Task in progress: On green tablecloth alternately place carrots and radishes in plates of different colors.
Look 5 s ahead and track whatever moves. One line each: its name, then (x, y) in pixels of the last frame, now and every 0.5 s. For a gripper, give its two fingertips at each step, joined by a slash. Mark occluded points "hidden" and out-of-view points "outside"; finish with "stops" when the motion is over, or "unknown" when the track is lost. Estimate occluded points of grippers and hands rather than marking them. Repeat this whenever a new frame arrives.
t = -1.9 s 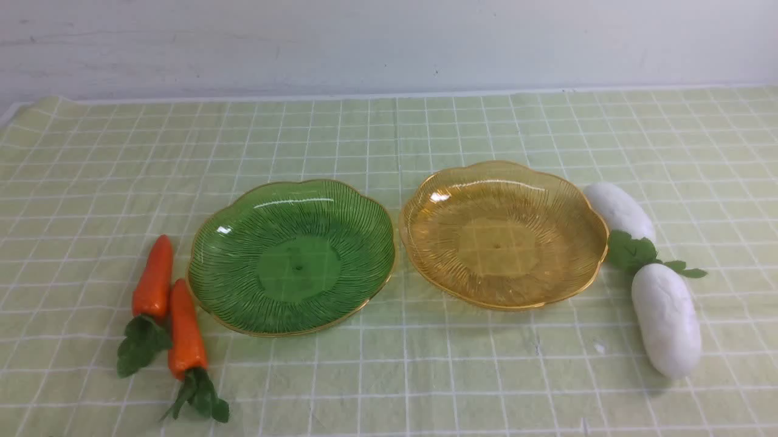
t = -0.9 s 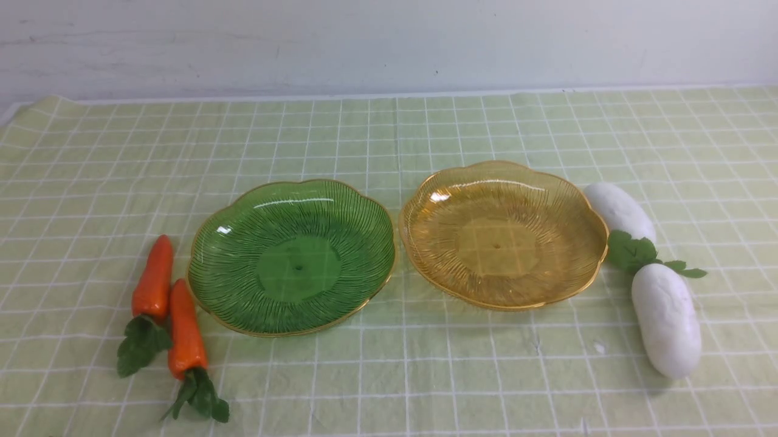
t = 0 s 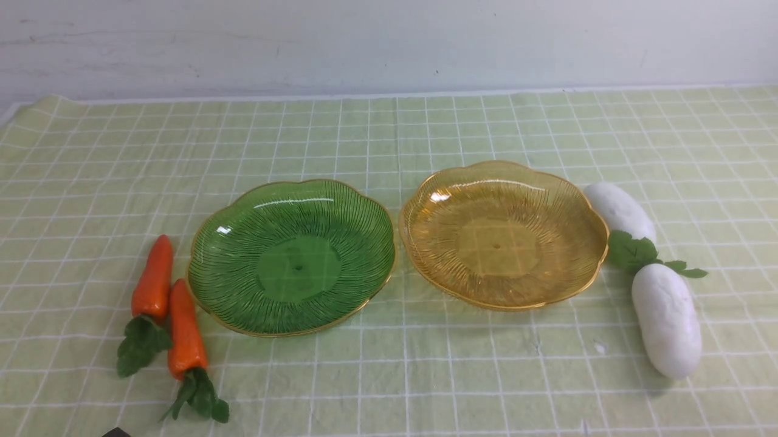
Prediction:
white radish: (664, 314) (664, 314) (664, 314) (664, 314) (669, 315) (664, 243) (601, 212) (530, 228) (506, 232) stops
robot's right gripper: outside outside (663, 367)/(670, 366) (653, 312)/(711, 307) (650, 345)/(710, 339) (682, 295)/(737, 292) (559, 237)/(601, 231) (535, 236)/(589, 226) (622, 206)/(679, 199) (620, 244)/(671, 235) (618, 250)/(658, 242)

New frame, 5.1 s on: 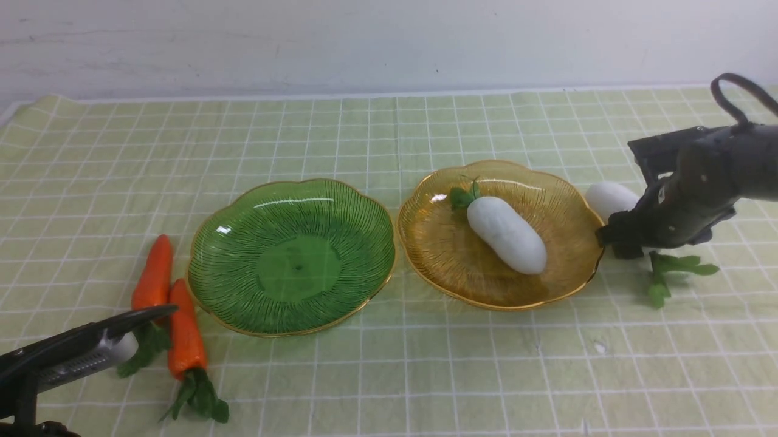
white radish: (633, 226) (693, 149) (564, 203) (517, 260) (508, 280) stops
orange carrot: (190, 351) (190, 351) (190, 351) (190, 351) (190, 351) (190, 351) (190, 351) (190, 351) (187, 352) (156, 361) (161, 315)
robot's left gripper: outside outside outside outside outside outside (106, 356)/(147, 346) (140, 366)/(191, 353) (162, 370)/(209, 359) (152, 388)/(183, 383) (91, 342)/(129, 337)
robot's right gripper: (626, 251)/(664, 241) (676, 180)/(725, 170) (552, 229)/(592, 221) (515, 270)/(564, 255) (557, 253)/(586, 242) (642, 233)/(642, 233) (763, 384)/(763, 384) (758, 377)/(758, 377) (753, 369)/(753, 369) stops

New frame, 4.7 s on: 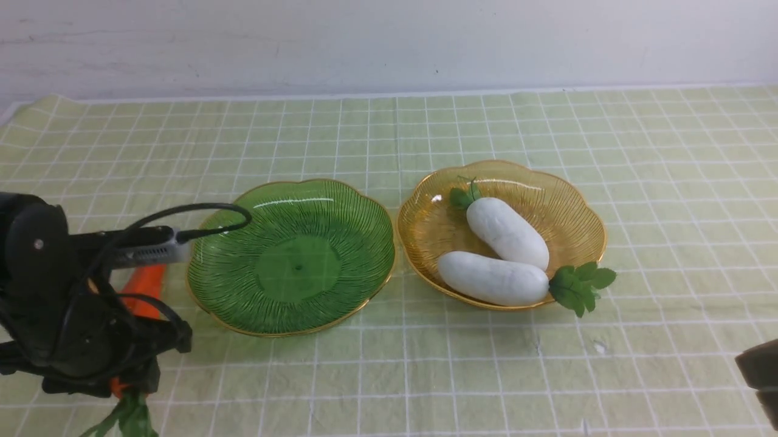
orange carrot: (131, 364) (188, 271) (263, 273) (317, 259) (310, 262) (310, 261) stops
orange carrot: (146, 306) (146, 306) (146, 306) (146, 306) (134, 307) (188, 292) (253, 274) (271, 269) stops
robot's left gripper: (117, 387)/(152, 383) (143, 285)/(177, 276) (208, 268)/(250, 255) (110, 268)/(167, 255) (114, 313)/(160, 301) (117, 248)/(150, 241) (220, 261)/(260, 252) (217, 264)/(264, 253) (226, 262)/(255, 255) (218, 264)/(219, 264) (196, 269)/(196, 269)
robot's right gripper: (753, 368)/(753, 368) (750, 362)/(750, 362) (749, 361)/(749, 361) (748, 358)/(748, 358) (745, 350)/(745, 350) (742, 344)/(742, 344) outside outside outside outside outside

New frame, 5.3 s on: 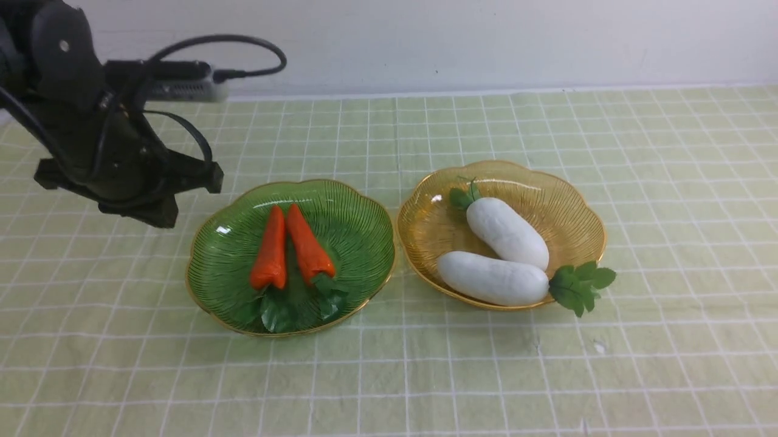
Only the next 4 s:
robot's left gripper: (169, 218)/(169, 218) (57, 170)/(57, 170) (101, 333)/(102, 333) (63, 287)/(63, 287) (73, 337)/(74, 337) outside outside stops

